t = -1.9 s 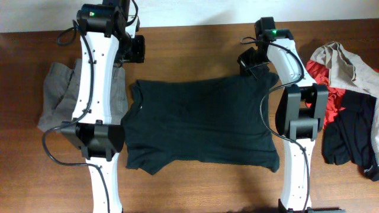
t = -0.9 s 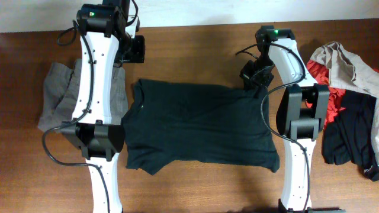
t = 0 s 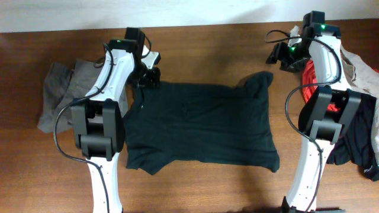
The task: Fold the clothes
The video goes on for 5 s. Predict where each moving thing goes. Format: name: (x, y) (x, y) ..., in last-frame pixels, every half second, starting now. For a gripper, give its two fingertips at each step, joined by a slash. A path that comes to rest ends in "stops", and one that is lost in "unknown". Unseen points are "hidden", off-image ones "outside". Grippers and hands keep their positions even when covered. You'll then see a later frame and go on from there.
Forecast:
robot's left gripper: (148, 85)/(158, 86) (142, 85)/(150, 86) (138, 83)/(144, 84) (134, 84)/(140, 84) (130, 84)/(136, 84) stops
robot's right gripper: (266, 62)/(279, 67) (264, 67)/(276, 69) (264, 69)/(276, 70) (263, 79)/(266, 79) (270, 81)/(271, 81) (273, 76)/(278, 76) (244, 64)/(252, 68) (244, 75)/(251, 82) (248, 71)/(254, 80) (246, 71)/(253, 80) (253, 79)/(253, 79)

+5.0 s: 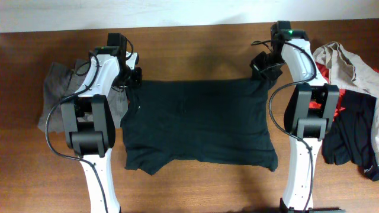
robot's left gripper: (130, 85)/(137, 85) (130, 85)/(137, 85) (130, 85)/(137, 85) (130, 85)/(137, 85) (130, 85)/(138, 84) (125, 81)/(138, 80) (134, 79)/(148, 80) (164, 103)/(177, 106) (171, 105)/(187, 110) (174, 111)/(181, 113) (168, 105)/(171, 107)
robot's right gripper: (253, 79)/(253, 79) (255, 93)/(255, 93) (259, 70)/(259, 70) (260, 85)/(260, 85) (257, 95)/(262, 97) (257, 92)/(266, 96) (259, 82)/(273, 88) (258, 84)/(273, 90) stops

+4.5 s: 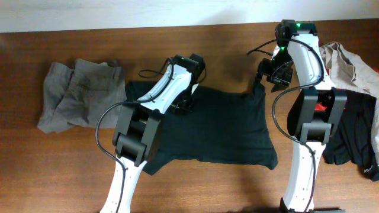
robot's left gripper: (174, 111)/(181, 113) (168, 105)/(171, 107) (164, 111)/(165, 112) (159, 109)/(159, 109) (147, 99)/(148, 99) (148, 99)/(150, 100) (142, 97)/(154, 103) (97, 80)/(119, 84) (86, 69)/(110, 74) (79, 72)/(110, 84) (96, 93)/(128, 94)
robot's right gripper: (256, 85)/(271, 91) (255, 85)/(271, 91) (253, 88)/(265, 93) (258, 96)/(258, 96) (270, 106)/(270, 106) (271, 108)/(274, 109) (271, 107)/(277, 110) (269, 103)/(281, 107) (288, 65)/(296, 67) (284, 48)/(299, 45) (277, 62)/(315, 55)

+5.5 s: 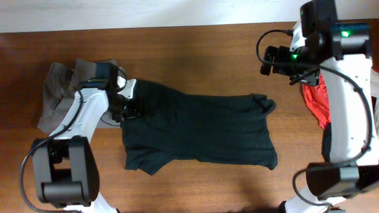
robot's left gripper: (133, 115)/(151, 112) (145, 124)/(162, 121) (151, 122)/(157, 120) (151, 123)/(152, 122) (138, 127)/(139, 127) (122, 127)/(145, 124) (128, 107)/(146, 105) (154, 95)/(158, 95) (154, 103)/(156, 103) stops
robot's right gripper: (261, 70)/(292, 78) (254, 77)/(283, 84) (253, 78)/(281, 84) (254, 79)/(282, 85) (256, 79)/(284, 84) (253, 76)/(284, 82) (256, 88)/(279, 92) (258, 92)/(271, 95) (251, 98)/(257, 99) (276, 99)/(277, 99) (245, 93)/(265, 95)

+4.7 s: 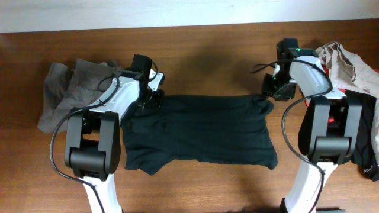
robot's right gripper: (262, 96)/(274, 98) (246, 96)/(264, 97) (263, 102)/(267, 102) (272, 106)/(275, 106) (283, 103)/(289, 106) (272, 95)/(278, 97) (264, 93)/(277, 94) (262, 98)/(274, 96) (267, 100)/(268, 100) (280, 105)/(280, 106) (276, 98)/(289, 107)

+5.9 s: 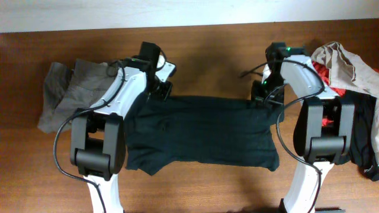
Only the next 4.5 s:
dark green T-shirt: (199, 129) (199, 129) (199, 128) (200, 129) (202, 127) (204, 124) (205, 117) stops
robot's left gripper: (161, 93)/(165, 95) (163, 96)/(164, 97) (151, 89)/(153, 89) (144, 78)/(152, 80) (161, 103)/(163, 104) (164, 91)/(169, 93) (164, 77)/(174, 81) (131, 30)/(153, 38) (119, 50)/(145, 59) (98, 110)/(128, 113)
robot's right gripper: (257, 107)/(257, 107) (255, 116)/(255, 116) (258, 118)/(261, 119) (259, 107)/(264, 109) (258, 118)/(260, 119) (261, 100)/(263, 101) (262, 86)/(269, 87) (283, 59)/(297, 61) (296, 90)/(314, 95) (279, 118)/(297, 123)

